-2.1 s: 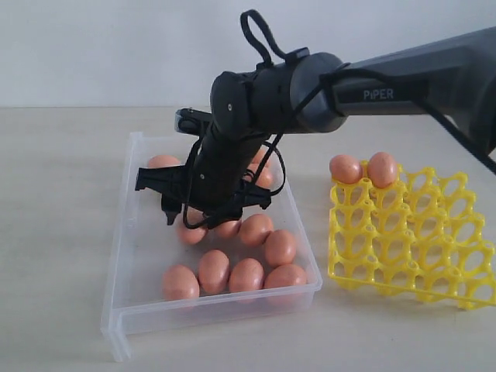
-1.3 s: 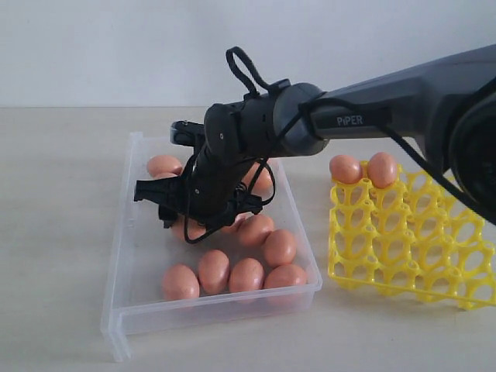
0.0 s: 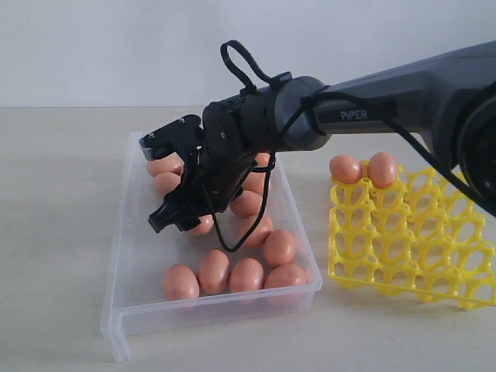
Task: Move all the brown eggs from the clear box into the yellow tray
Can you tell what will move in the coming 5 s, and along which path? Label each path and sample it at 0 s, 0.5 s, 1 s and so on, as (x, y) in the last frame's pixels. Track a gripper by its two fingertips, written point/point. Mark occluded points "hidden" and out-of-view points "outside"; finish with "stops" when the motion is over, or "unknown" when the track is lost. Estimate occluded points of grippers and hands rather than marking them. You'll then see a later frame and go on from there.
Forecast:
brown egg: (197, 221) (192, 188) (188, 156) (249, 154) (326, 158) (403, 163) (425, 165) (421, 167) (423, 175) (421, 177) (419, 180)
brown egg: (246, 204) hidden hidden hidden hidden (232, 215) stops
robot's right gripper: (176, 227)/(205, 207) (178, 218)/(203, 205) (163, 151)/(192, 139) (307, 122)/(338, 119) (433, 139)/(464, 145) (398, 157)/(423, 157) (404, 161)/(431, 162) (403, 165)/(430, 164) (402, 174)/(429, 173) (399, 175)/(426, 174) (393, 174)/(427, 172)

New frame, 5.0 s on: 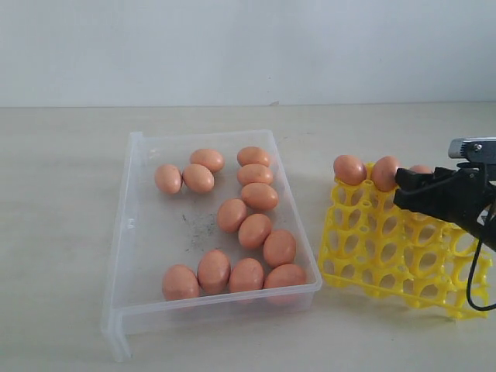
robot's right gripper: (393, 174)/(427, 172) (434, 149)/(478, 146) (489, 70)/outside outside outside (432, 175)/(432, 175) (409, 177)/(409, 177) (406, 175)/(406, 175) (416, 175)/(416, 175) (423, 178)/(423, 178) (423, 184)/(423, 184)

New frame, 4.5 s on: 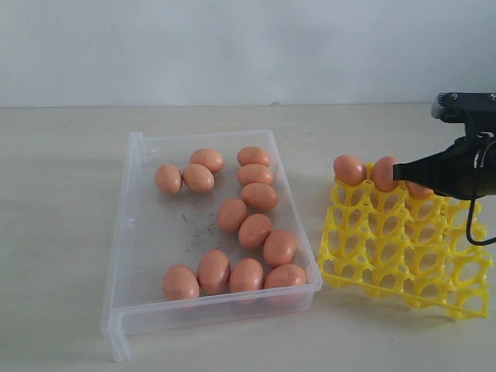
yellow egg tray: (403, 239) (408, 237) (413, 235) stops
robot's right gripper: (423, 178)/(423, 178) (423, 184)/(423, 184) (421, 83)/(421, 83) (419, 142)/(419, 142) (433, 225)/(439, 216) (342, 324)/(352, 310) (225, 229)/(242, 210) (213, 208)/(236, 184) (234, 199)/(265, 198) (229, 218)/(270, 227) (233, 224)/(273, 234)

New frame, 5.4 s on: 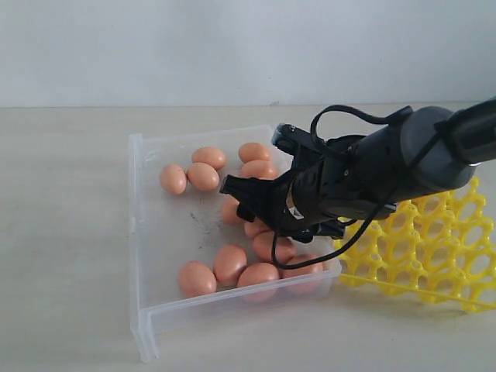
brown egg: (260, 224) (259, 224) (247, 198) (222, 132) (315, 156) (477, 143) hidden (470, 170) (468, 172) (471, 160) (471, 165)
brown egg: (236, 210) (234, 209) (228, 203) (220, 192) stops
robot's right gripper: (240, 213)/(275, 226) (246, 212)/(271, 224) (232, 220)/(258, 214) (205, 137)/(234, 129) (295, 161)/(326, 157) (450, 143)/(491, 147) outside (451, 168)/(483, 168) (449, 175)/(480, 177) (455, 151)/(486, 153) (454, 163)/(485, 165)

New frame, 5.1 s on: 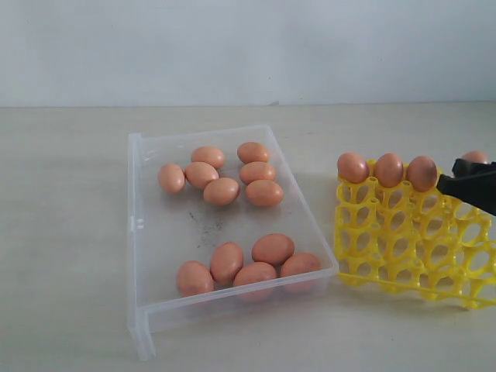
brown egg: (422, 173) (424, 174) (425, 173) (418, 182) (412, 189) stops
brown egg: (471, 167) (467, 176) (462, 176) (451, 179) (442, 181) stops
yellow egg tray: (413, 232) (412, 234) (419, 233) (425, 247) (430, 258) stops
robot's right gripper: (453, 164)/(484, 167) (448, 172)/(479, 174) (441, 177)/(470, 178) (424, 177)/(471, 178) (425, 164)/(472, 164) (446, 115)/outside (354, 136)/(355, 136) (339, 49)/(340, 49) (407, 40)/(407, 40) outside outside

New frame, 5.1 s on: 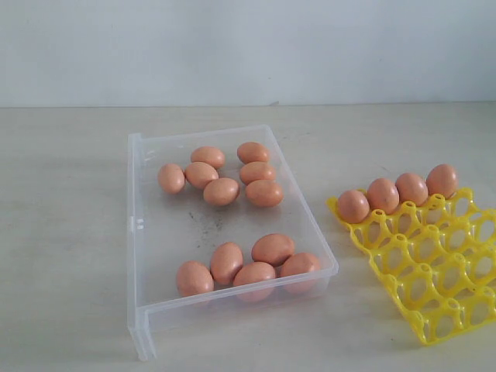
brown egg: (222, 191) (222, 191) (222, 191) (222, 191) (222, 191) (230, 198) (244, 209) (258, 220) (262, 220) (265, 216) (269, 216)
clear plastic box: (220, 230) (220, 230) (220, 230) (221, 230) (221, 230) (224, 229) (227, 229) (230, 228) stops
robot's right gripper: outside outside (392, 97)/(392, 97) (208, 148)/(225, 134) (236, 145)/(258, 135) (248, 201)/(285, 180) (239, 183)/(277, 163) (234, 154)/(277, 141) (240, 195)/(274, 169) (267, 231)/(285, 191) (236, 232)/(248, 198)

